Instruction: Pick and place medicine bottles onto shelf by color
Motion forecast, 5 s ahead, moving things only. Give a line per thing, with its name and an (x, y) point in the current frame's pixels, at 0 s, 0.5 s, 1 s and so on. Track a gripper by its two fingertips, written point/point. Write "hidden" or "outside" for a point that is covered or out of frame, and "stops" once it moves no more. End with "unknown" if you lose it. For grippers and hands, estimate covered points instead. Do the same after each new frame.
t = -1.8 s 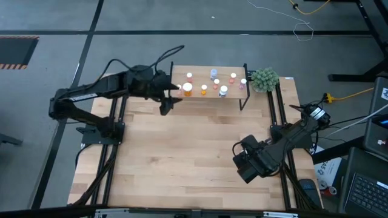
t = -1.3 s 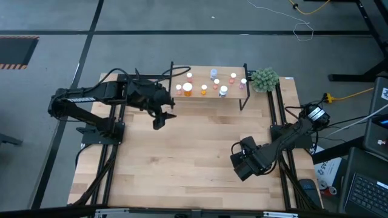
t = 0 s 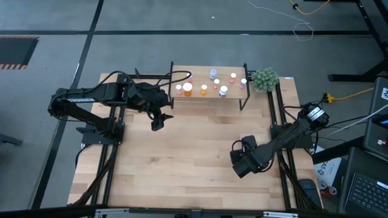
robot's right gripper: (243, 153)/(253, 152) (244, 154)/(253, 153) (244, 152)/(252, 151) (233, 127)/(240, 123) (231, 90)/(238, 85) (239, 57)/(247, 53) (233, 61)/(239, 57) (225, 68)/(230, 64) (223, 71)/(228, 66) (222, 71)/(229, 66) (219, 62)/(226, 57)

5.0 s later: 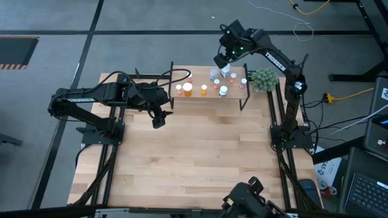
robot's left gripper: (171, 101)/(173, 112) (169, 101)/(171, 113) (153, 104)/(155, 115) (153, 110)/(154, 120) (153, 113)/(154, 123) (156, 115)/(156, 125) (157, 117)/(157, 127) stops
robot's right gripper: (219, 62)/(226, 57) (224, 59)/(232, 54) (232, 70)/(238, 61) (233, 100)/(237, 91) (235, 121)/(235, 112) (234, 123)/(235, 115) (234, 123)/(235, 115) (234, 123)/(236, 114) (233, 124)/(235, 115) (233, 126)/(236, 117) (233, 132)/(234, 122)

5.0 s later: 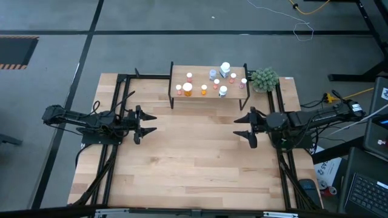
robot's right gripper: (233, 132)/(234, 122) (237, 128)/(238, 118) (249, 123)/(250, 114) (249, 123)/(250, 113) (247, 123)/(248, 114) (246, 127)/(246, 116) (243, 130)/(243, 119) stops

